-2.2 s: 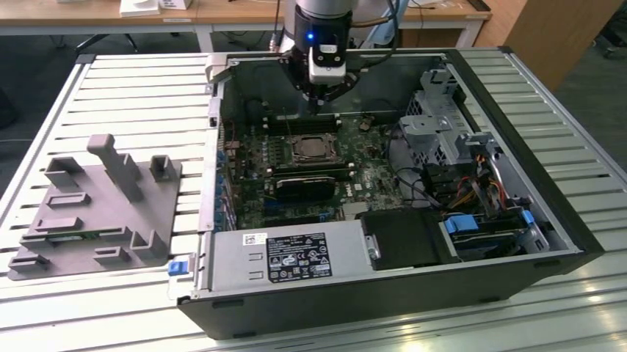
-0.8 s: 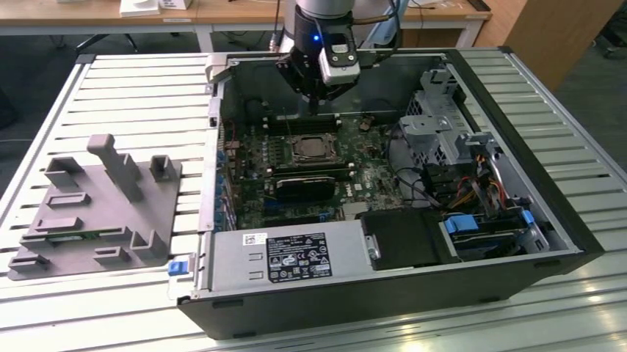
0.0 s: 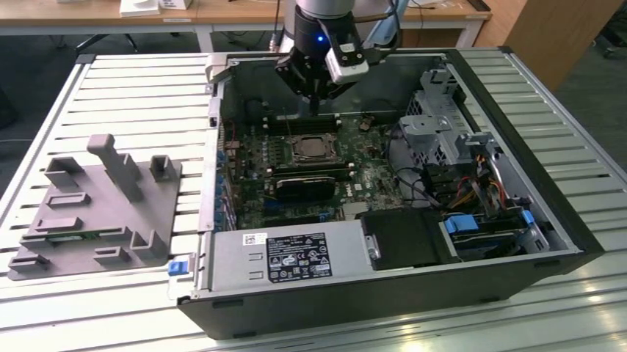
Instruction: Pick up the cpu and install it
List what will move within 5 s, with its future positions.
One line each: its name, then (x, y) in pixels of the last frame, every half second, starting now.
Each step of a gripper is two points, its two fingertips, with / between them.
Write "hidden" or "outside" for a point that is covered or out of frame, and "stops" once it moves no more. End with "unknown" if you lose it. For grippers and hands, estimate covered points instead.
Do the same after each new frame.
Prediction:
gripper: (313, 121)/(313, 121) (313, 122)/(313, 122) (313, 122)/(313, 122) (313, 120)/(312, 120) (311, 121)/(311, 121) (302, 122)/(301, 122) (295, 123)/(295, 123) (291, 126)/(291, 126) (285, 128)/(285, 128) (281, 129)/(281, 129) (279, 127)/(279, 127)

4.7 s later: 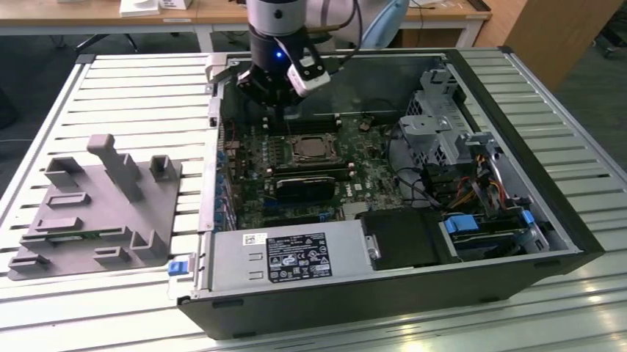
metal CPU socket lever: (288, 126) (288, 126) (288, 126) (289, 125) (292, 124) (300, 126) stops
gripper: (280, 128)/(280, 128) (279, 126)/(278, 126) (279, 125)/(278, 125) (282, 123)/(282, 123) (286, 123)/(286, 123) (293, 123)/(293, 123) (298, 122)/(298, 122) (299, 120)/(298, 120) (300, 121)/(300, 121) (301, 123)/(301, 123) (304, 124)/(304, 124)

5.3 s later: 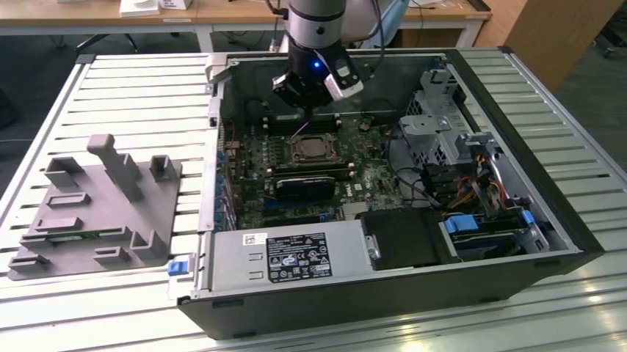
gripper: (306, 125)/(306, 125) (310, 126)/(310, 126) (314, 128)/(314, 128) (316, 130)/(316, 130) (317, 132)/(317, 132) (318, 134)/(318, 134) (319, 135)/(318, 135) stops

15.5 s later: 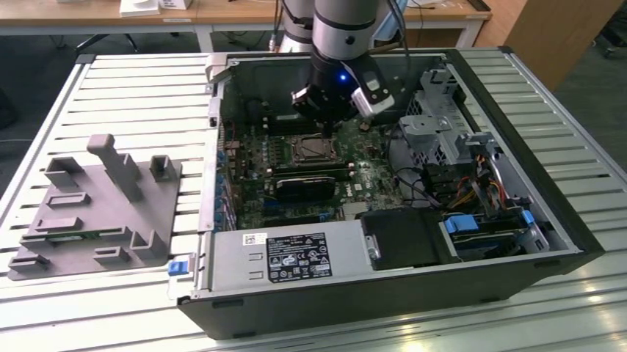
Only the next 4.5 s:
gripper: (326, 141)/(325, 141) (327, 147)/(327, 147) (328, 150)/(327, 150) (327, 153)/(327, 153) (324, 154)/(324, 154) (321, 156)/(321, 156) (319, 158)/(319, 158) (313, 159)/(313, 159) stops

